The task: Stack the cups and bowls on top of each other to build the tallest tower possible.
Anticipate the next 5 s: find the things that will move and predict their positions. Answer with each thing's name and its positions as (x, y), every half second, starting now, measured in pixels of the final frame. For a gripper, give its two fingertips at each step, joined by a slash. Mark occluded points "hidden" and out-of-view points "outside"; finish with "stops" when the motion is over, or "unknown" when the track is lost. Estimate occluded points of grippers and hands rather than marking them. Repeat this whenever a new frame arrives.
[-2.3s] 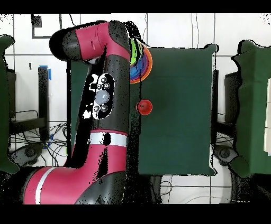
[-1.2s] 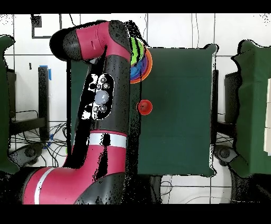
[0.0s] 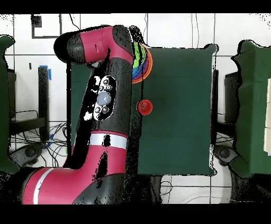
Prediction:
gripper: (121, 50)/(121, 50) (120, 50)/(120, 50) (116, 48)/(125, 51) (116, 48)/(124, 51) (114, 46)/(122, 49) (113, 44)/(122, 47) (120, 54)/(130, 59) (132, 65)/(141, 70) (146, 69)/(154, 75) (151, 77)/(159, 82) (148, 87)/(156, 92)

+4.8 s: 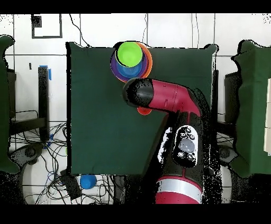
red cup: (145, 107) hidden hidden (145, 107) hidden hidden (145, 107) (142, 109) (140, 108) (138, 106) (135, 103)
gripper: (149, 85)/(156, 90) (150, 95)/(157, 100) (156, 97)/(163, 101) (155, 99)/(162, 103) (149, 100)/(156, 105) (147, 102)/(155, 106) (146, 105)/(153, 109) (145, 111)/(149, 113) (147, 109)/(147, 109) (146, 106)/(146, 106) (144, 104)/(144, 104)

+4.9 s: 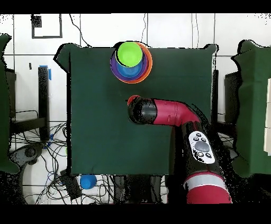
gripper: (144, 105)/(144, 105) (144, 94)/(144, 94) (142, 74)/(142, 74) (139, 59)/(139, 59) (138, 49)/(138, 49) (140, 39)/(140, 39) (142, 37)/(142, 37) (141, 37)/(141, 37) (138, 37)/(138, 37) (137, 37)/(137, 37) (136, 43)/(136, 43)

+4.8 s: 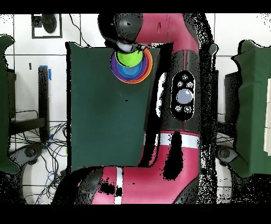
gripper: (137, 41)/(137, 41) (135, 46)/(135, 46) (135, 48)/(135, 48) (134, 48)/(134, 48) (134, 48)/(134, 48) (135, 49)/(135, 49) (135, 50)/(135, 50) (135, 50)/(135, 50) (134, 51)/(134, 51) (134, 54)/(134, 54) (134, 53)/(137, 55)

